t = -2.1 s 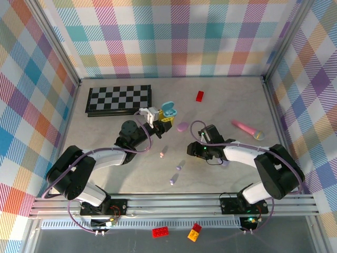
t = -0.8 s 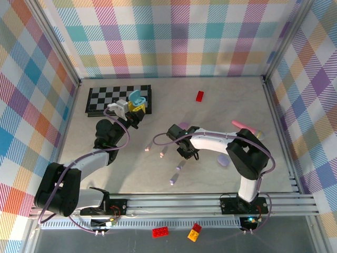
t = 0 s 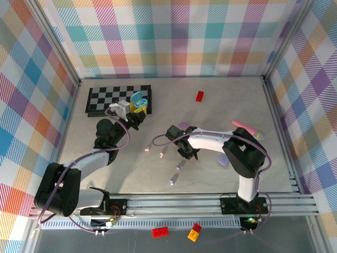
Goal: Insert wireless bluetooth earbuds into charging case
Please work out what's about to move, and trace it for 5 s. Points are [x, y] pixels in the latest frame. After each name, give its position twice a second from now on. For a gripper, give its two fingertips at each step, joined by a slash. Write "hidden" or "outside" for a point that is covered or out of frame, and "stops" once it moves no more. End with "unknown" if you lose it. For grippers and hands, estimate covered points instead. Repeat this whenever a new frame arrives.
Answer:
teal earbud charging case: [139, 100] [150, 105] [168, 116] [172, 118] [175, 121] [175, 121] [175, 122] [174, 122] [174, 120] [175, 119] [176, 118]
robot's left gripper: [140, 103]/[145, 106] [150, 108]/[155, 112] [169, 118]/[172, 124] [175, 123]/[177, 130] [175, 124]/[177, 130] [175, 123]/[177, 130] [175, 123]/[177, 130] [175, 124]/[177, 130] [174, 120]/[177, 127] [175, 118]/[178, 125] [174, 116]/[178, 126]
robot's right gripper: [192, 149]/[194, 147] [188, 133]/[191, 132] [185, 117]/[187, 116] [180, 119]/[181, 118] [179, 119]/[181, 119] [179, 120]/[181, 118] [180, 119]/[186, 116] [174, 114]/[179, 110] [180, 122]/[185, 118] [175, 118]/[178, 120] [176, 117]/[177, 118]

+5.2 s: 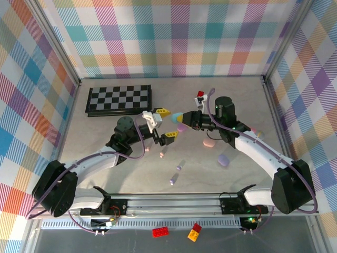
teal earbud charging case: [177, 118] [194, 121] [196, 125] [197, 126] [197, 126] [197, 126] [197, 126] hidden hidden hidden hidden
pink earbud charging case: [209, 142] [209, 142] [209, 142] [209, 142] hidden hidden [206, 143] [191, 144] [188, 144] stops
robot's left gripper: [171, 113]/[179, 132] [171, 119]/[180, 138] [175, 123]/[182, 141] [179, 124]/[186, 143] [180, 125]/[185, 145] [178, 125]/[184, 145] [178, 126]/[184, 146] [164, 132]/[173, 149] [158, 137]/[167, 153] [158, 136]/[168, 152] [159, 135]/[169, 150]
robot's right gripper: [180, 116]/[181, 117] [195, 119]/[198, 120] [195, 122]/[199, 125] [205, 121]/[218, 124] [211, 149]/[226, 144] [207, 147]/[220, 138] [205, 147]/[210, 141] [192, 148]/[196, 142] [185, 146]/[190, 138] stops

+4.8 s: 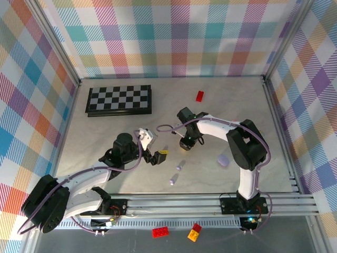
pink earbud charging case: [188, 144] [185, 140] [183, 142] [182, 144] [181, 145] [181, 145] [181, 146] [182, 146] [179, 141] [172, 128] [164, 115]
robot's left gripper: [159, 136]/[168, 151] [168, 132]/[175, 150] [178, 138]/[180, 153] [181, 142]/[181, 153] [181, 145]/[181, 154] [182, 145]/[181, 154] [182, 147]/[181, 153] [182, 146]/[182, 152] [182, 145]/[182, 152] [179, 141]/[179, 147] [165, 118]/[167, 123]
robot's right gripper: [186, 145]/[189, 139] [187, 144]/[189, 138] [184, 147]/[185, 140] [184, 149]/[184, 143] [185, 151]/[185, 144] [184, 151]/[185, 144] [185, 152]/[185, 145] [186, 150]/[187, 139] [189, 141]/[193, 130] [194, 130]/[200, 118] [199, 123]/[207, 123]

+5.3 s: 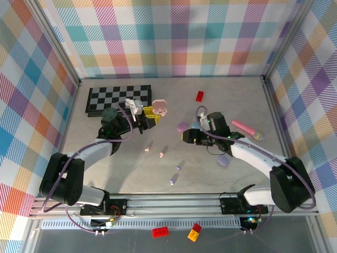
pink earbud charging case: [160, 108] [158, 106] [155, 103] [154, 102] [154, 103] [154, 103] [154, 102] [160, 105] [169, 108] [173, 109] [173, 109]
robot's left gripper: [158, 110]/[160, 115] [153, 105]/[156, 110] [153, 105]/[155, 110] [153, 105]/[155, 110] [153, 105]/[155, 110] [153, 105]/[155, 110] [153, 105]/[155, 110] [157, 107]/[159, 112] [167, 110]/[170, 116] [171, 112]/[174, 117] [171, 112]/[174, 117]
robot's right gripper: [183, 134]/[191, 135] [167, 145]/[175, 146] [157, 146]/[164, 146] [157, 150]/[163, 150] [157, 151]/[162, 151] [158, 152]/[162, 152] [163, 150]/[165, 150] [182, 138]/[184, 138] [183, 111]/[186, 111] [174, 104]/[176, 104] [171, 107]/[173, 107]

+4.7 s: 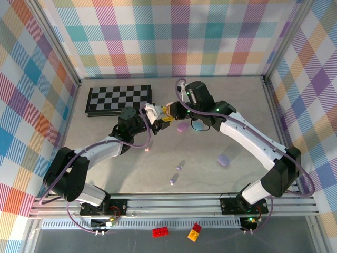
pink earbud charging case: [173, 109] [173, 109] [173, 108] [155, 94] [152, 89] [148, 83] [148, 82] [148, 81] [148, 81] [150, 89] [161, 106]
pink earbud: hidden hidden hidden [158, 97] [156, 92] [152, 85] [152, 85] [152, 84] [151, 84] [154, 92] [165, 109]
pink earbud: [147, 149] [147, 149] [147, 149] [147, 149] [147, 149] [147, 149] [147, 149] [147, 149] [155, 149] [182, 144] hidden
robot's left gripper: [171, 112]/[174, 117] [171, 112]/[174, 117] [170, 109]/[173, 114] [154, 97]/[158, 102] [151, 92]/[155, 96] [147, 86]/[151, 90] [147, 84]/[151, 88] [147, 85]/[151, 89] [146, 84]/[150, 88] [149, 92]/[153, 96] [161, 111]/[164, 116]
robot's right gripper: [172, 106]/[174, 106] [170, 107]/[173, 107] [172, 107]/[178, 106] [182, 120]/[188, 120] [162, 138]/[167, 140] [150, 142]/[154, 143] [148, 144]/[151, 145] [147, 145]/[150, 146] [153, 145]/[156, 146] [186, 141]/[189, 142] [193, 135]/[197, 135]

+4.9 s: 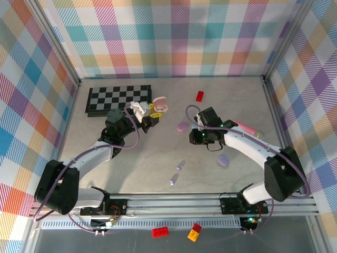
pink earbud charging case: [160, 104] [167, 112] [167, 111] [167, 111] [167, 111] [167, 111] [167, 111] [167, 112] [168, 112] [174, 119] [176, 120]
pink earbud: [163, 108] [170, 115] [170, 115] [170, 114] [170, 114] [170, 114] [170, 114] [170, 115] [171, 115] [176, 122] [179, 124]
pink earbud: hidden [204, 136] [205, 133] [206, 131] [205, 131] [205, 130] [204, 130] [204, 129] [205, 126] hidden hidden
robot's left gripper: [159, 107]/[162, 112] [165, 114]/[168, 120] [166, 114]/[168, 119] [165, 114]/[168, 119] [165, 114]/[168, 119] [165, 114]/[168, 119] [165, 114]/[168, 119] [165, 114]/[168, 119] [166, 115]/[169, 120] [172, 121]/[175, 126] [174, 122]/[176, 127]
robot's right gripper: [192, 137]/[196, 137] [196, 126]/[201, 126] [209, 128]/[215, 130] [206, 126]/[211, 130] [206, 128]/[209, 132] [207, 126]/[209, 129] [206, 127]/[208, 129] [208, 127]/[209, 128] [208, 122]/[211, 123] [197, 118]/[200, 118] [186, 116]/[189, 115]

